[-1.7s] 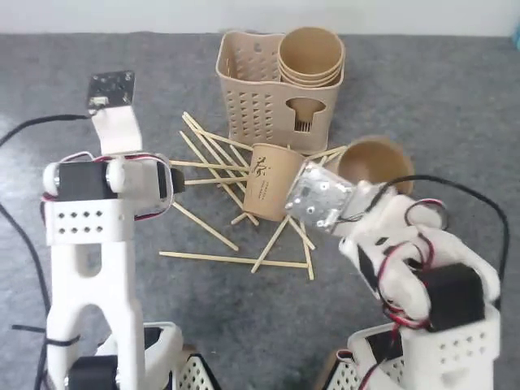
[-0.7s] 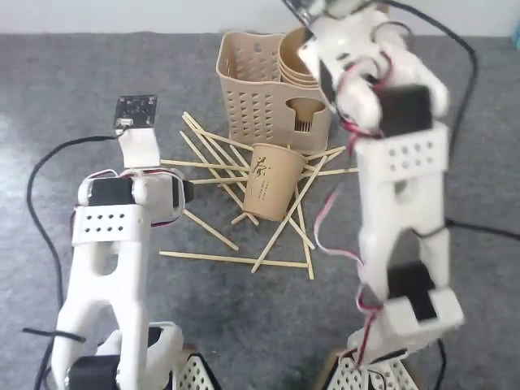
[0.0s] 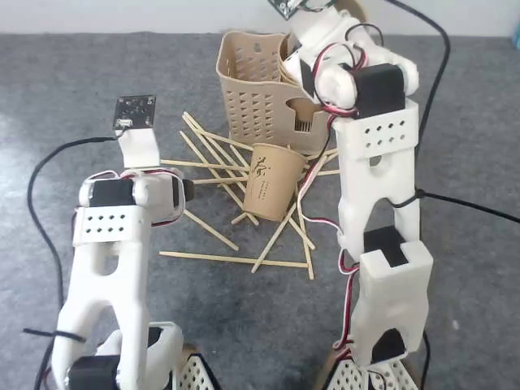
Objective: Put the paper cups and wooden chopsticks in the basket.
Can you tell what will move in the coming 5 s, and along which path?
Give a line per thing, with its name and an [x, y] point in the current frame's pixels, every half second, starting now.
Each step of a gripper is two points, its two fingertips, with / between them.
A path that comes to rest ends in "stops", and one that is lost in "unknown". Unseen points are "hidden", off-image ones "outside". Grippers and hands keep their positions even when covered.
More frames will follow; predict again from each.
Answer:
brown paper cup: [327, 37] [318, 47] [310, 55] stops
brown paper cup: [272, 182] [272, 182] [272, 182] [272, 182] [272, 182] [272, 182] [272, 182] [274, 188] [270, 207] [269, 206] [267, 172]
wooden chopstick: [289, 214] [289, 214] [289, 214] [289, 214] [289, 214] [289, 214] [289, 214] [288, 215] [296, 218] [302, 220] [302, 220]
left gripper: [169, 191]/[193, 190] [169, 190]/[193, 189] [175, 186]/[199, 185] [204, 173]/[229, 172] [234, 159]/[259, 158] [244, 161]/[268, 152] [255, 166]/[280, 158] [261, 170]/[283, 163] [261, 177]/[274, 174] [259, 170]/[267, 169] [248, 133]/[257, 132]
right gripper: [302, 47]/[312, 41] [300, 48]/[315, 39] [303, 66]/[321, 55] [322, 152]/[340, 141] [341, 239]/[359, 227] [330, 256]/[348, 244] [328, 260]/[345, 247] stops

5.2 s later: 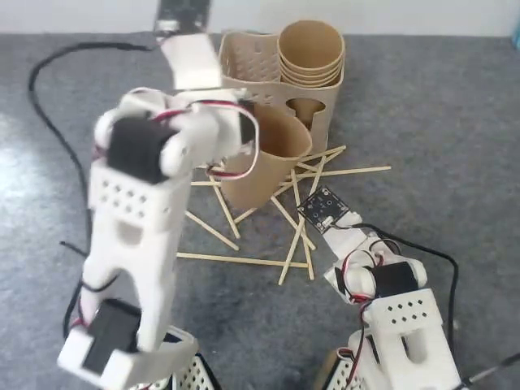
brown paper cup: [264, 154] [286, 71] [314, 14] [309, 21] [310, 50] stops
left gripper: [242, 114]/[251, 112] [247, 42]/[257, 41] [283, 2]/[292, 0] [281, 5]/[291, 3] [253, 0]/[281, 0] [154, 42]/[178, 37] [147, 110]/[169, 104] [149, 159]/[170, 151] [151, 168]/[172, 161] stops
right gripper: [328, 262]/[345, 249] [342, 244]/[360, 234] [349, 242]/[369, 236] [349, 242]/[369, 236] [351, 227]/[372, 226] [331, 194]/[353, 195] [313, 192]/[334, 192] [300, 196]/[320, 197] [296, 197]/[316, 199] [296, 198]/[312, 199] [298, 199]/[305, 200]

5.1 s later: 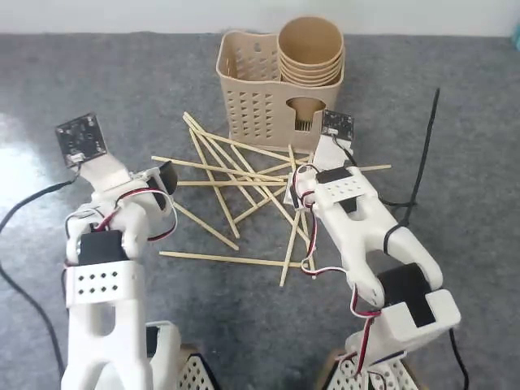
wooden chopstick: [297, 219] [323, 215] [370, 128] [291, 28] hidden [245, 88] stops
wooden chopstick: [222, 184] [222, 184] [222, 184] [222, 184] [222, 184] [222, 184] [222, 184] [221, 183] [219, 188] [212, 206] [206, 224]
left gripper: [151, 168]/[172, 161] [152, 171]/[173, 164] [158, 170]/[180, 164] [158, 168]/[180, 162] [154, 174]/[175, 166] [152, 170]/[173, 161] [175, 173]/[196, 163] [188, 183]/[208, 174] [188, 188]/[205, 180] [191, 190]/[202, 185] [193, 192]/[199, 189]
right gripper: [298, 199]/[304, 200] [324, 188]/[331, 189] [370, 110]/[380, 110] [287, 4]/[298, 2] [250, 1]/[260, 0] [246, 0]/[266, 0] [299, 44]/[325, 38] [333, 118]/[356, 115] [327, 151]/[349, 148] [327, 154]/[349, 150] [327, 156]/[349, 153]

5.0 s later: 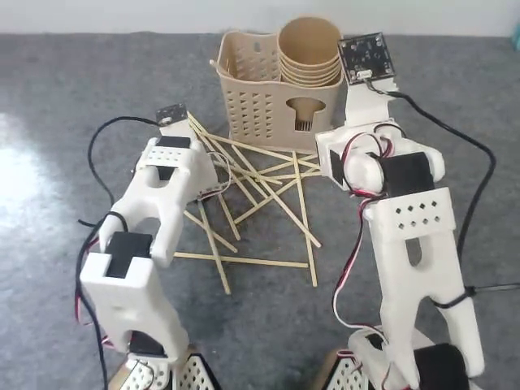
wooden chopstick: [206, 224] [200, 211] [183, 115] [215, 48] [234, 45] [252, 65] [263, 85] stops
wooden chopstick: [304, 219] [304, 219] [304, 219] [304, 219] [304, 219] [305, 217] [303, 216] [303, 213] [311, 198] [319, 145] [292, 55]
wooden chopstick: [276, 196] [276, 196] [276, 196] [276, 196] [276, 196] [277, 195] [279, 195] [284, 191] [292, 170] [299, 106] [278, 24]
wooden chopstick: [261, 150] [261, 150] [261, 150] [261, 150] [261, 150] [261, 150] [261, 150] [264, 150] [273, 149] stops
left gripper: [193, 192]/[199, 189] [193, 178]/[200, 176] [172, 81]/[180, 79] [201, 14]/[209, 13] [219, 2]/[230, 1] [218, 2]/[234, 1] [192, 0]/[215, 0] [156, 11]/[181, 9] [104, 39]/[126, 33] [121, 109]/[141, 102] [156, 146]/[175, 141]
right gripper: [327, 156]/[349, 153] [317, 195]/[338, 191] [305, 222]/[324, 217] [292, 220]/[312, 214] [289, 218]/[309, 212] [289, 217]/[309, 211] [293, 219]/[307, 215] [300, 216]/[307, 213] [310, 203]/[319, 200] [322, 158]/[332, 154] [282, 46]/[293, 41]

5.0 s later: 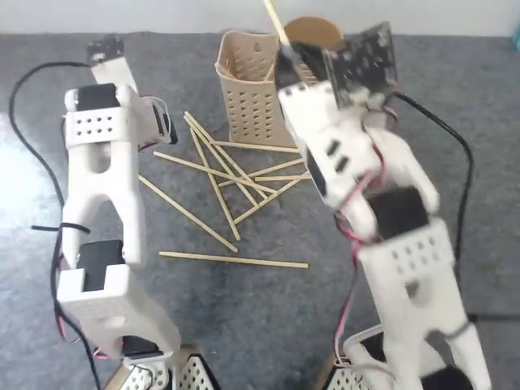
wooden chopstick: [292, 55] [262, 18] [259, 37] [257, 55] [259, 67] [254, 63] [254, 64] [253, 65] [250, 60] stops
wooden chopstick: [278, 24] [255, 4] [254, 18] [253, 32] [267, 61] [268, 67] [268, 67] [268, 67] hidden hidden hidden
left gripper: [156, 146]/[175, 141] [156, 146]/[175, 141] [152, 145]/[171, 139] [147, 143]/[166, 137] [147, 143]/[166, 137] [146, 146]/[165, 141] [137, 154]/[155, 148] [127, 161]/[145, 155] stops
right gripper: [282, 46]/[293, 41] [247, 0]/[258, 0] [247, 9]/[256, 9] [247, 19]/[255, 17] [255, 14]/[275, 7] [268, 22]/[290, 19] [258, 39]/[280, 37] [248, 55]/[270, 55] [243, 66]/[262, 68] stops

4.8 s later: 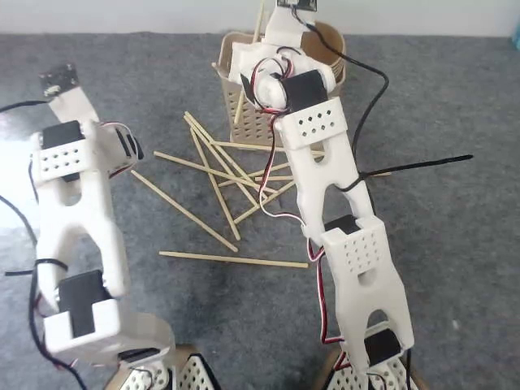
wooden chopstick: [250, 60] [247, 63] [243, 66] [240, 68] [258, 65] [258, 64] [254, 57] [258, 40] [261, 24] [296, 25] [325, 50]
right gripper: [244, 63]/[262, 64] [244, 64]/[262, 64] [245, 64]/[262, 64] [245, 65]/[262, 63] [252, 68]/[261, 67] [254, 68]/[261, 67] [251, 62]/[258, 61] [252, 37]/[261, 37] [253, 13]/[264, 12] [288, 11]/[300, 11] [319, 47]/[332, 48]

